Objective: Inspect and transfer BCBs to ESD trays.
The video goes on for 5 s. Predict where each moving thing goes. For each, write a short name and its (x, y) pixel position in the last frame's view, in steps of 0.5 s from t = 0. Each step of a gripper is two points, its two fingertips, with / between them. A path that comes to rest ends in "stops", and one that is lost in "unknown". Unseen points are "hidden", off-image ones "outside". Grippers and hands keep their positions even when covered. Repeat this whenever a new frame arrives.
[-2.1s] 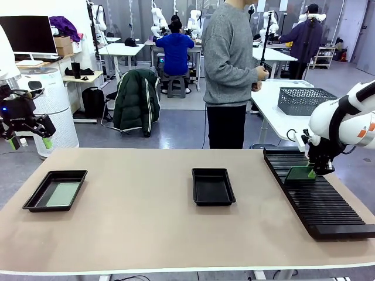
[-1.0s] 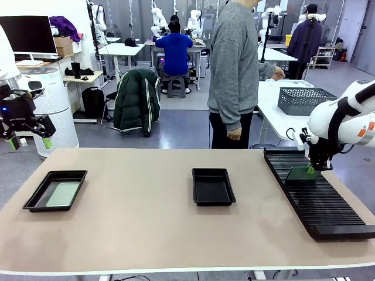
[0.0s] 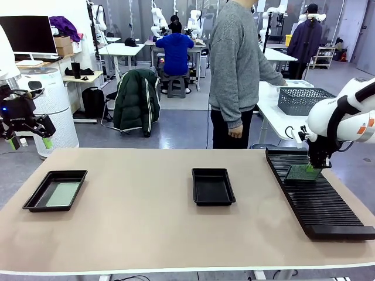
green circuit board: (304, 173) (310, 157) (321, 130) (330, 105) (331, 96) (332, 95) (327, 101) (315, 115) (290, 132) (264, 149) (241, 162)
robot's right gripper: (310, 170)/(310, 170) (316, 154)/(316, 154) (328, 126)/(329, 126) (337, 99)/(338, 100) (338, 90)/(338, 91) (338, 91)/(338, 91) (336, 92)/(336, 92) (322, 111)/(322, 111) (296, 137)/(296, 137) (268, 155)/(268, 155) (246, 160)/(245, 160)

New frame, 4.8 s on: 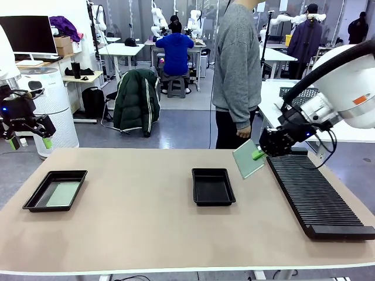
green circuit board: (248, 159) (231, 165) (223, 172) (217, 174) (214, 178) (211, 182) (210, 183) (207, 184) (207, 184) (210, 185) (216, 185)
robot's right gripper: (254, 158)/(254, 158) (236, 164)/(236, 164) (227, 172)/(227, 172) (221, 174)/(221, 173) (218, 177)/(218, 177) (216, 181)/(215, 181) (213, 182)/(212, 182) (211, 183)/(210, 183) (211, 184)/(210, 183) (216, 185)/(207, 176) (224, 184)/(208, 170)

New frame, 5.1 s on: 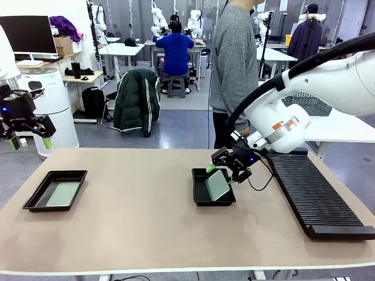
robot's left gripper: (48, 147)/(20, 148) (48, 147)/(20, 148) (48, 147)/(20, 148) (48, 147)/(20, 148) (48, 147)/(20, 148) (48, 147)/(20, 148) (48, 147)/(20, 148) (48, 147)/(20, 148) (63, 144)/(36, 147) (92, 142)/(63, 146) (135, 152)/(105, 155)
robot's right gripper: (223, 184)/(208, 171) (223, 183)/(204, 172) (227, 178)/(204, 172) (230, 175)/(207, 170) (230, 175)/(207, 170) (230, 175)/(207, 170) (230, 175)/(207, 170) (230, 175)/(207, 170) (233, 173)/(210, 167) (253, 167)/(232, 157) (266, 171)/(247, 159)

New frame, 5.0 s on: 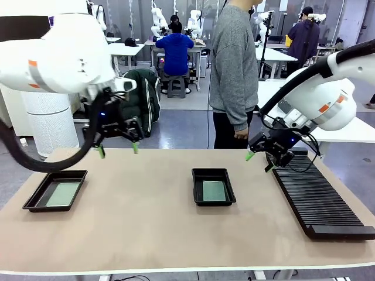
robot's left gripper: (135, 152)/(105, 155) (165, 158)/(136, 160) (187, 163)/(159, 164) (197, 165)/(170, 166) (204, 171)/(178, 173) (207, 178)/(182, 179) (207, 181)/(183, 182) (207, 183)/(183, 183) (203, 184)/(185, 184) (201, 186)/(189, 186) (198, 185)/(193, 185)
robot's right gripper: (266, 171)/(247, 159) (272, 174)/(254, 162) stops

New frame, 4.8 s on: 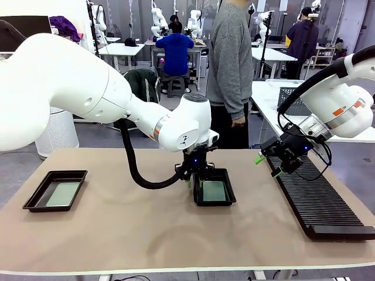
green circuit board: (214, 191) (213, 191) (211, 190) (207, 188) (194, 188) (190, 190) (191, 190) (176, 188) (159, 188) (138, 189) (117, 190)
black plastic tray: (213, 187) (213, 187) (211, 187) (206, 185) (198, 184) (195, 187) (196, 187) (178, 185) (158, 184) (135, 185) (112, 185)
robot's left gripper: (199, 185)/(191, 185) (196, 184)/(194, 184) (195, 182)/(194, 182) (189, 182)/(188, 182) (181, 184)/(181, 184) (179, 183)/(178, 184) (180, 183)/(179, 183) (167, 180)/(166, 180) (143, 178)/(142, 178) (118, 179)/(118, 179) (99, 179)/(98, 179)

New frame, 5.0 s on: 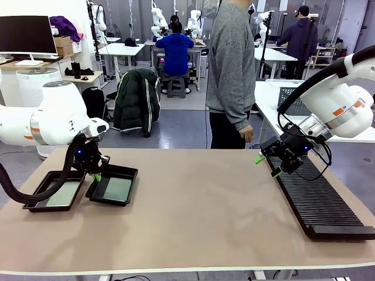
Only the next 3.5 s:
robot's left gripper: (99, 179)/(98, 179) (96, 183)/(95, 183) (94, 186)/(94, 186) (94, 186)/(94, 186) (95, 186)/(93, 186) (101, 184)/(90, 185) (104, 177)/(81, 177) (99, 161)/(72, 161)

